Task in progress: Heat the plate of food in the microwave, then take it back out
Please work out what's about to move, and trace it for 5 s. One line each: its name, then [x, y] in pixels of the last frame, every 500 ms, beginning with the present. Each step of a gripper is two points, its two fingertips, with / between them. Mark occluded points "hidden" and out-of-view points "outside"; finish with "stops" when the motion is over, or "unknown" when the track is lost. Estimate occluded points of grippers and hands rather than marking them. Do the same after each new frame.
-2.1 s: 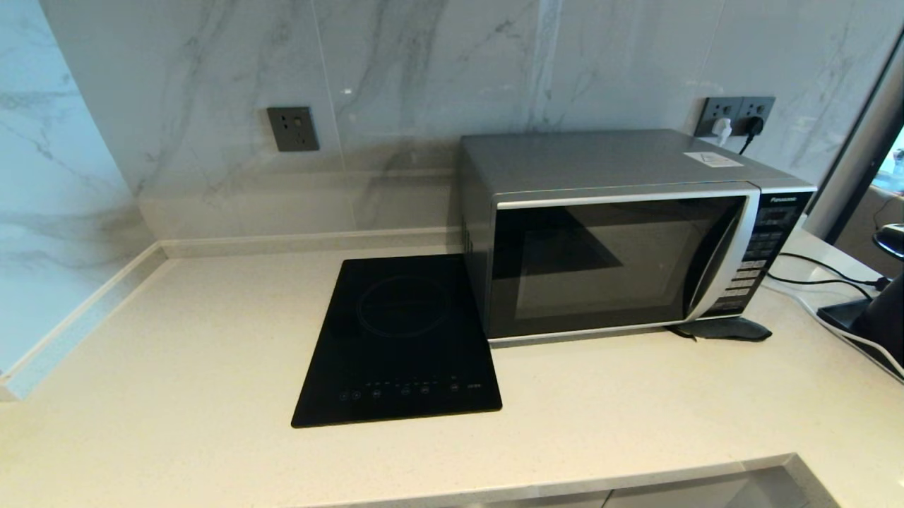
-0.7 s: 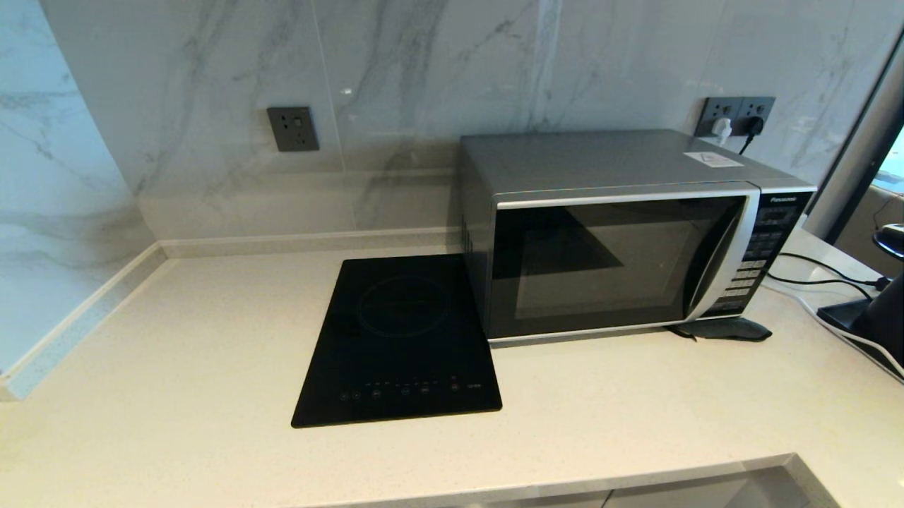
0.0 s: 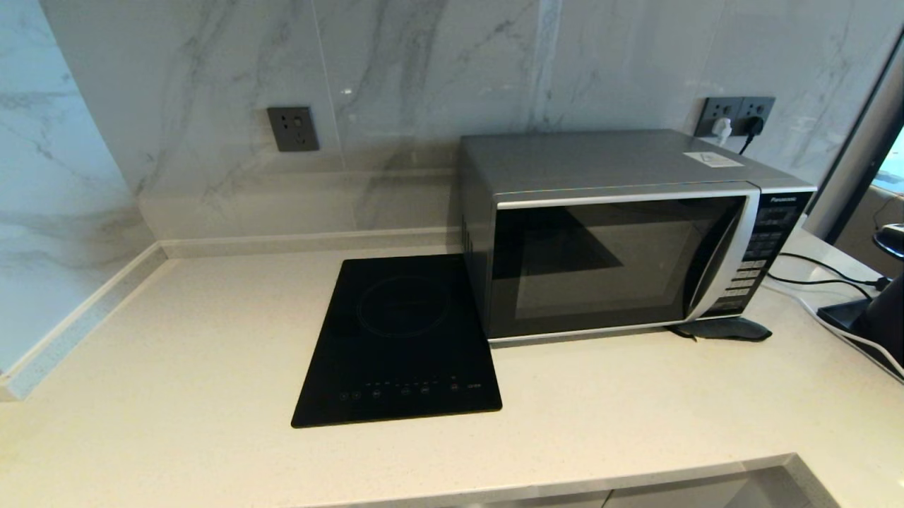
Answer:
robot's right gripper: outside outside outside outside outside outside outside outside [877, 241]/outside [775, 242]/[868, 257] [721, 238]/[803, 255]

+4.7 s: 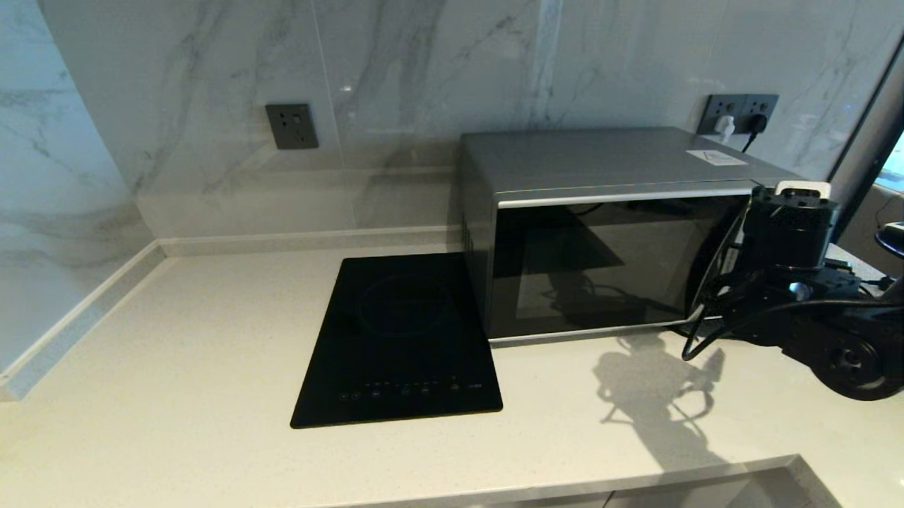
silver-framed black microwave door: [616, 262] [616, 262] [616, 262] [616, 262] [616, 262] [616, 262] [617, 262] [623, 263] [630, 268] [636, 272] [629, 268]
robot's right gripper: [741, 240]/[826, 257] [711, 240]/[790, 256] [702, 246]/[777, 263] [713, 246]/[785, 264] [719, 251]/[791, 268] [724, 252]/[796, 269] [732, 253]/[791, 268] [746, 258]/[774, 266] [755, 266]/[768, 269] [749, 272]/[763, 275] [724, 265]/[779, 278]

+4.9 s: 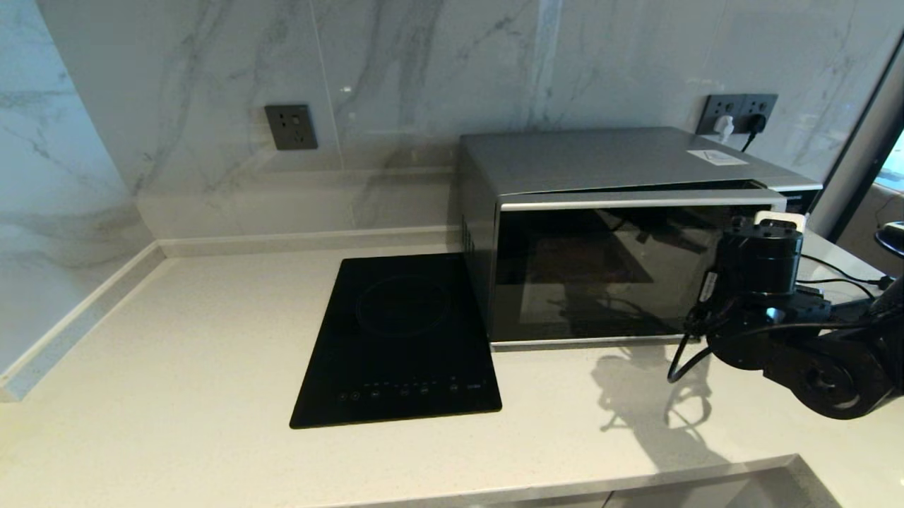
silver-framed black microwave door: [629, 268] [629, 268] [629, 268] [629, 268] [629, 268] [629, 268] [629, 268] [629, 268] [632, 269] [649, 281] [696, 349]
robot's right gripper: [728, 265]/[779, 277] [732, 249]/[813, 266] [829, 179]/outside [902, 124]/outside [829, 108]/[878, 127] [779, 134]/[781, 135] [756, 161]/[758, 161] [741, 178]/[742, 179] [750, 178]/[752, 179] [763, 200]/[765, 201] [779, 245]/[781, 246]

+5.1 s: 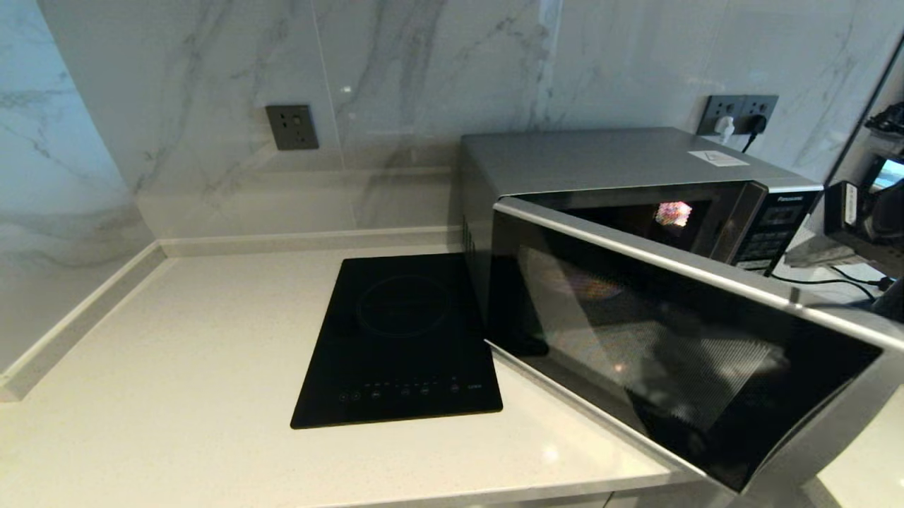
silver-framed black microwave door: [703, 360] [600, 382] [622, 386] [644, 387] [630, 386] [607, 385] [590, 384] stops
robot's right gripper: [784, 252]/[786, 253] [796, 275]/[798, 276] [720, 352]/[722, 353] [725, 391]/[727, 391] [732, 422]/[734, 422] [733, 438]/[735, 437] [717, 348]/[719, 348] [764, 297]/[766, 298] [725, 282]/[727, 283] [672, 268]/[697, 286] [641, 254]/[680, 288]

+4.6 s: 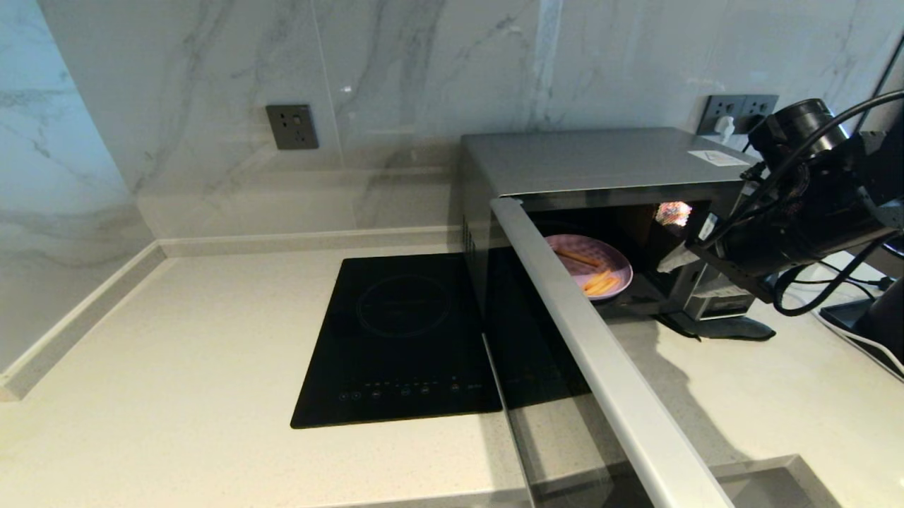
robot's right gripper: [664, 262]/[695, 284] [636, 254]/[676, 290] [618, 260]/[656, 302] [604, 264]/[641, 305] [603, 269]/[639, 307] [603, 278]/[640, 316] [606, 286]/[645, 324] [613, 286]/[654, 325] [610, 277]/[650, 316] [605, 282]/[643, 320] [605, 289]/[645, 328]

